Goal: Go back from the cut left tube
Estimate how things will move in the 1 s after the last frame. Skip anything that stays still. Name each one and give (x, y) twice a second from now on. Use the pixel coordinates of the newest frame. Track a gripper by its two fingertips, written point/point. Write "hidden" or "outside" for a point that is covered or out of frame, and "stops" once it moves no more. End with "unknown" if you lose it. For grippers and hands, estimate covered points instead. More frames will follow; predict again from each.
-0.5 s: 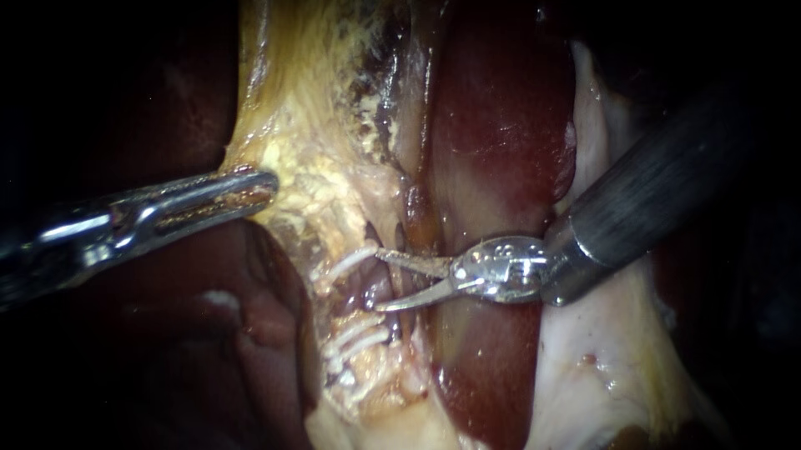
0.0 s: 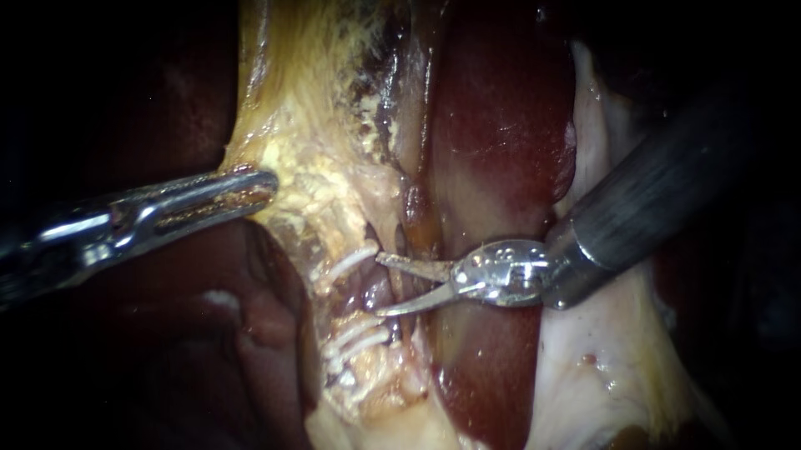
right gripper: (377, 256)/(377, 314) (419, 270)/(434, 337) (456, 215)/(472, 286)

